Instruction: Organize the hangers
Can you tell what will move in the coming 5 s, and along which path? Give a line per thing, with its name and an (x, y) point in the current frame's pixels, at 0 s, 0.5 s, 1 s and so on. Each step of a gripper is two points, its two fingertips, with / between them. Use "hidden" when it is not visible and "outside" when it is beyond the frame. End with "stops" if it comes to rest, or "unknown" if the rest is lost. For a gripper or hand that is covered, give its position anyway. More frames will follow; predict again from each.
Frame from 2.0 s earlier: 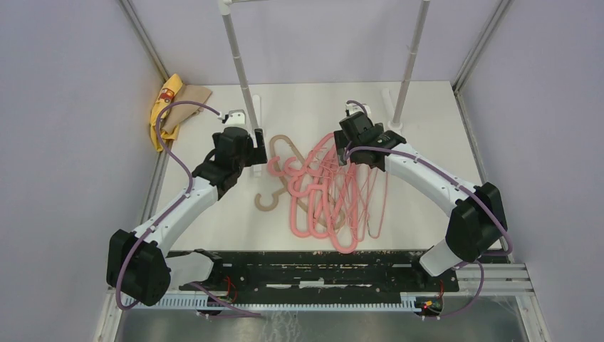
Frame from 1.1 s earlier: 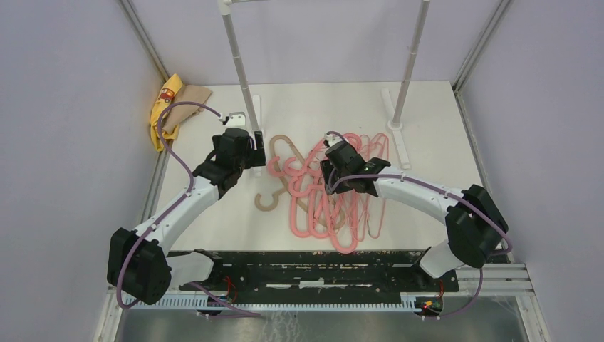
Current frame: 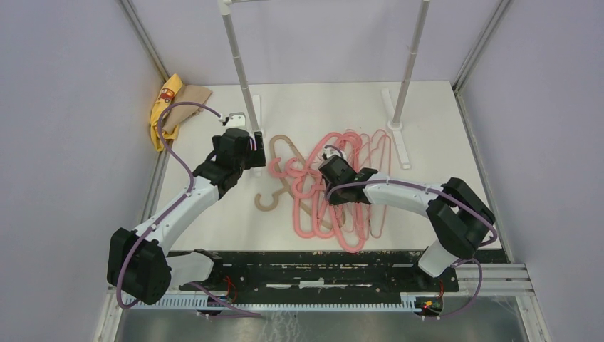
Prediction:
thin pink wire hanger: (341, 178) (338, 129) (333, 70) (337, 45) (379, 43) (394, 45) (385, 47) (396, 49) stops
robot's right gripper: (333, 198)/(333, 198) (337, 173)/(337, 173) (311, 88)/(311, 88) (322, 63)/(322, 63) (363, 56)/(363, 56) (380, 56)/(380, 56) (387, 72)/(399, 87) (397, 125)/(416, 133) (369, 202)/(381, 202) (356, 194)/(364, 194) (350, 191)/(357, 191)

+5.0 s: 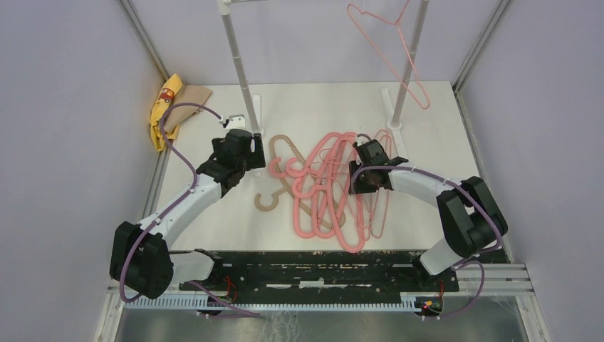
thin pink wire hanger: (363, 179) (363, 177) (347, 155) (309, 105) (295, 53) (312, 45) (315, 51) (305, 58) (315, 54) (308, 58) (315, 55)
thin pink wire hanger: (375, 184) (375, 184) (375, 184) (375, 184) (375, 184) (375, 184) (375, 184) (375, 184) (375, 184) (375, 184) (361, 183)
robot's right gripper: (350, 191)/(357, 191) (354, 189)/(354, 189) (341, 174)/(341, 174) (304, 118)/(304, 118) (285, 67)/(285, 67) (302, 51)/(302, 51) (311, 68)/(317, 76) (339, 142)/(355, 143) (359, 201)/(370, 199) (364, 205)/(369, 204) (364, 200)/(364, 200)

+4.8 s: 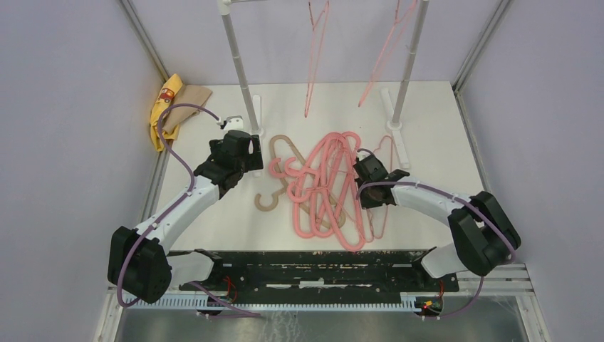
thin pink wire hanger: (389, 49) (388, 48) (387, 46) (388, 47) (389, 48) (389, 49) (390, 49) (391, 49) (392, 48) (395, 48) (403, 48)
thin pink wire hanger: (314, 55) (315, 56) (311, 54) (311, 59) (311, 59) (312, 57) (313, 57) (313, 56) (320, 52) (348, 50) (386, 49)
thin pink wire hanger: (376, 185) (344, 179) (306, 176) (285, 154) (276, 107) (277, 70) (283, 56) (283, 53) (303, 50) (339, 50) (379, 52)
robot's right gripper: (366, 204)/(366, 204) (347, 194)/(347, 194) (311, 206)/(311, 206) (294, 189)/(294, 189) (277, 156)/(277, 156) (272, 97)/(272, 97) (269, 76)/(269, 76) (267, 80)/(267, 80) (296, 63)/(296, 63) (323, 68)/(323, 68) (364, 65)/(364, 65)

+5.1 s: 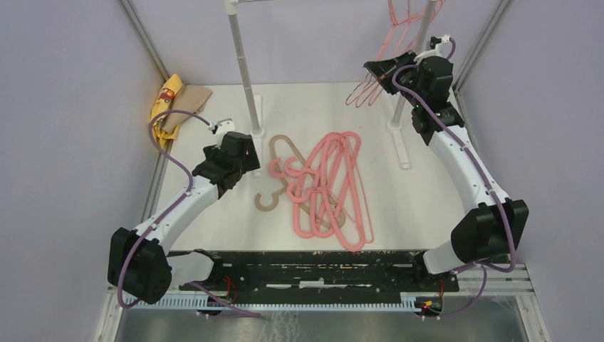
thin pink wire hanger: (406, 47) (394, 49) (397, 49) (396, 47) (393, 48) (388, 49) (388, 49) (388, 48) (385, 51) (386, 51) (395, 51)
thin pink wire hanger: (350, 192) (350, 192) (350, 192) (350, 192) (350, 192) (350, 191) (342, 176) (299, 121) (270, 79) (286, 50) (318, 47)
robot's right gripper: (369, 65)/(369, 65) (380, 67)/(382, 70) (393, 82)/(405, 90) (347, 177)/(353, 175) (345, 214)/(351, 211) (344, 215)/(350, 212) (344, 203)/(344, 203) (289, 146)/(289, 146) (256, 105)/(256, 105) (272, 68)/(272, 68) (305, 62)/(305, 62)

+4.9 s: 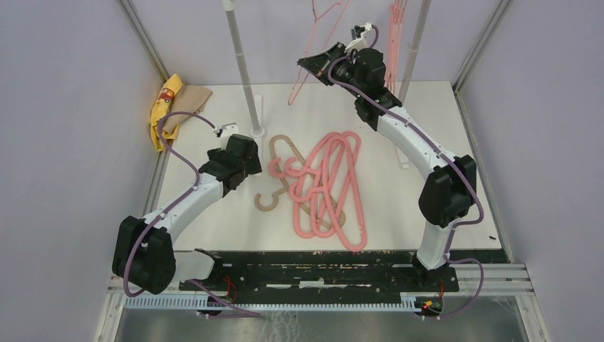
thin pink wire hanger: (314, 47) (347, 47) (363, 49) (367, 51) (372, 51) (367, 48) (370, 51) (371, 52) (370, 53) (367, 53) (362, 51)
thick pink plastic hanger: (335, 192) (335, 192) (335, 192) (335, 192) (335, 192) (335, 192) (335, 192) (335, 189) (331, 169) (304, 116) (291, 43)
robot's right gripper: (302, 60)/(302, 60) (332, 59)/(332, 59) (350, 62)/(351, 64) (368, 73)/(378, 79) (325, 142)/(339, 137) (329, 211)/(341, 205) (325, 221)/(337, 214) (330, 213)/(337, 211) (339, 208)/(339, 208) (298, 146)/(298, 146) (278, 64)/(278, 64)

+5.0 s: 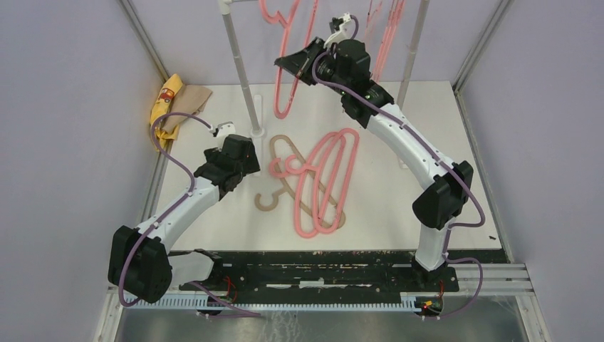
thick pink plastic hanger: (292, 43) (311, 41) (330, 40) (338, 41) (331, 44) (333, 44) (333, 48) (330, 47) (333, 47) (337, 45) (339, 48)
thick pink plastic hanger: (327, 179) (327, 179) (327, 179) (327, 179) (327, 179) (327, 179) (327, 179) (327, 179) (324, 177) (319, 151) (280, 99)
robot's right gripper: (278, 63)/(278, 63) (288, 51)/(288, 51) (321, 50)/(321, 50) (329, 52)/(331, 58) (355, 76)/(365, 83) (323, 194)/(336, 188) (314, 204)/(327, 201) (308, 199)/(321, 197) (315, 198)/(316, 198) (315, 179)/(316, 179) (267, 124)/(268, 124)

